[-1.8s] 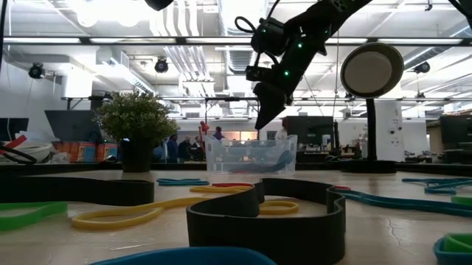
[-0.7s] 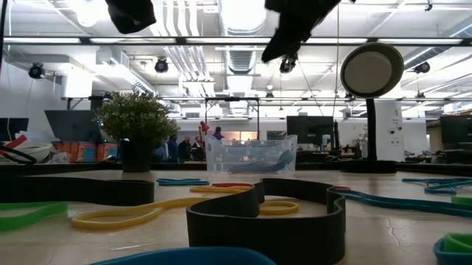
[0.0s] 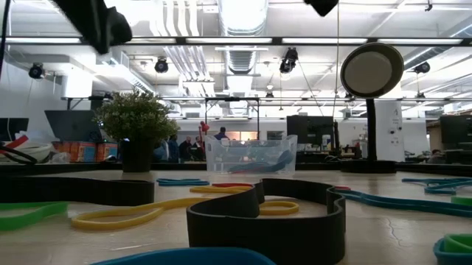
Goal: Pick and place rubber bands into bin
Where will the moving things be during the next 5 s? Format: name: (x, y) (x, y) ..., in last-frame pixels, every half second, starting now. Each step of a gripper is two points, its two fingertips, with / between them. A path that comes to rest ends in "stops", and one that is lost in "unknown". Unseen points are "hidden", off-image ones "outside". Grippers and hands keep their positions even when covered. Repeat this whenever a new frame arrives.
yellow rubber band: hidden hidden hidden hidden hidden hidden hidden (78, 148) (93, 88) hidden hidden
robot's left gripper: (101, 55)/(95, 47) (66, 132)/(61, 129) (75, 163)/(70, 162) (75, 186)/(71, 187) (83, 176)/(79, 176) (81, 185)/(77, 187) (78, 186)/(78, 186) (102, 137)/(102, 137) (106, 88)/(106, 88) outside outside
robot's right gripper: outside/(306, 1) outside outside outside outside outside stops

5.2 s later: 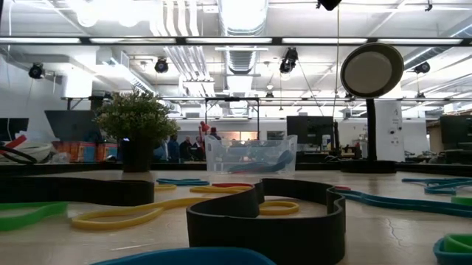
yellow rubber band: hidden (241, 50) (256, 99) (252, 112) (253, 135) (254, 157) (254, 166) stops
robot's left gripper: outside (241, 33)/(241, 33) (252, 85)/(252, 85) (247, 100)/(247, 100) (246, 100)/(247, 100) (242, 101)/(246, 100) (228, 50)/(229, 46) (212, 16)/(212, 11) stops
robot's right gripper: outside outside outside outside outside outside/(326, 3) (439, 86)/(431, 90) (452, 128)/(442, 130) (464, 153)/(454, 154) outside/(466, 174) outside/(470, 185)

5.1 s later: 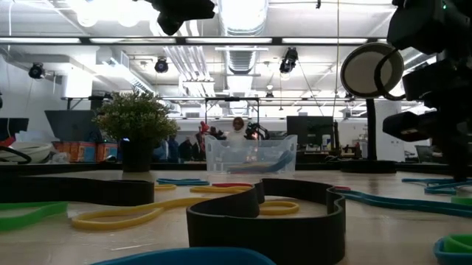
teal rubber band: (450, 187) (450, 187) (448, 187) (442, 177) (409, 117) (375, 91) (378, 111) (381, 116) (383, 121) (335, 101) (320, 96)
teal rubber band: (439, 181) (439, 181) (439, 181) (439, 181) (426, 175) (368, 161) (364, 166) (370, 171) (377, 176) (340, 173) (329, 167)
robot's left gripper: (212, 14)/(212, 9) (212, 14)/(212, 8) (212, 14)/(212, 8) (212, 14)/(212, 8) (212, 14)/(212, 8) (212, 14)/(212, 8) (213, 12)/(213, 6) (256, 30)/(255, 24) (318, 87)/(320, 83) (312, 116)/(314, 113) (320, 120)/(320, 117)
robot's right gripper: outside/(467, 185) outside/(467, 188) outside (456, 169)/(456, 169) (409, 60)/(408, 60) (347, 6)/(347, 6) (373, 59)/(373, 59) (383, 76)/(383, 76) (374, 70)/(374, 70) (335, 29)/(335, 29) (324, 34)/(324, 34)

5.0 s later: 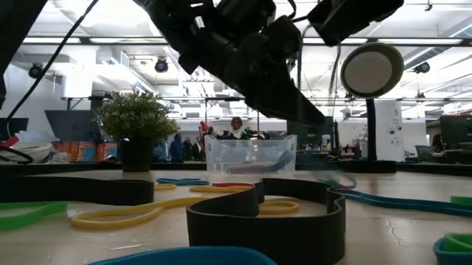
teal rubber band: (319, 96) (303, 77) (308, 88) (334, 132) (365, 189) stops
teal rubber band: (328, 166) (313, 155) (310, 159) (327, 175) (339, 188) stops
red rubber band: (279, 186) (279, 186) (279, 186) (279, 186) (279, 186) (279, 186) (279, 186) (279, 186) (280, 174) (283, 158) (285, 143)
robot's left gripper: (320, 120)/(319, 118) (311, 135)/(309, 134) (303, 142)/(301, 141) (298, 147)/(295, 146) (297, 140)/(293, 137) (285, 160)/(281, 160) (273, 176)/(269, 177) (259, 185)/(255, 188) (247, 191)/(243, 193) (253, 182)/(253, 182) (276, 98)/(276, 98)
robot's right gripper: (322, 36)/(322, 36) outside (310, 3)/(309, 3) (355, 76)/(353, 78) (401, 106)/(387, 112) (391, 101)/(377, 108) (385, 99)/(374, 105) (379, 99)/(368, 104) stops

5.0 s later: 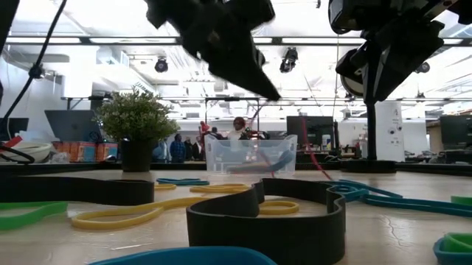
red rubber band: (285, 143) (274, 85) (250, 95) (242, 120) (246, 134) (246, 148) (245, 167) stops
robot's left gripper: (276, 98)/(276, 98) (264, 36)/(264, 36) (248, 65)/(248, 65) (241, 91)/(241, 91) (243, 103)/(243, 103) (242, 102)/(243, 103) (217, 106)/(218, 106) (185, 107)/(181, 107) (165, 134)/(160, 134) (164, 130)/(160, 129) (163, 129)/(159, 129)
robot's right gripper: (377, 101)/(370, 105) (377, 103)/(370, 106) (364, 101)/(359, 103) (359, 101)/(354, 103) (359, 101)/(354, 103) (359, 101)/(354, 103) (359, 102)/(355, 104) (356, 104)/(352, 105) (352, 104)/(346, 106) (377, 185)/(369, 185) (359, 170)/(351, 170)

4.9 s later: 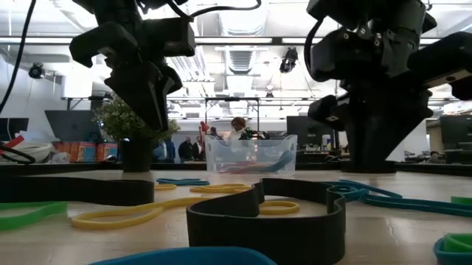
teal rubber band: (365, 189) (365, 189) (365, 189) (363, 184) (350, 151) (319, 96) (297, 85) (270, 93) (261, 111) (256, 130) (253, 142)
teal rubber band: (339, 188) (339, 188) (339, 188) (339, 188) (338, 182) (333, 167) (332, 182) (332, 186) stops
robot's left gripper: (163, 129)/(159, 129) (164, 129)/(159, 129) (164, 129)/(159, 128) (164, 129)/(159, 128) (163, 130)/(158, 129) (166, 129)/(161, 128) (169, 128)/(165, 127) (176, 97)/(173, 95) (173, 29)/(172, 25) stops
robot's right gripper: (366, 172)/(358, 172) (343, 170)/(337, 170) (347, 188)/(341, 187) (346, 191)/(346, 191) (328, 115)/(328, 115) (295, 18)/(295, 18) (284, 33)/(284, 33) (266, 59)/(266, 59) (260, 83)/(260, 83) (253, 113)/(253, 113) (251, 115)/(252, 114)

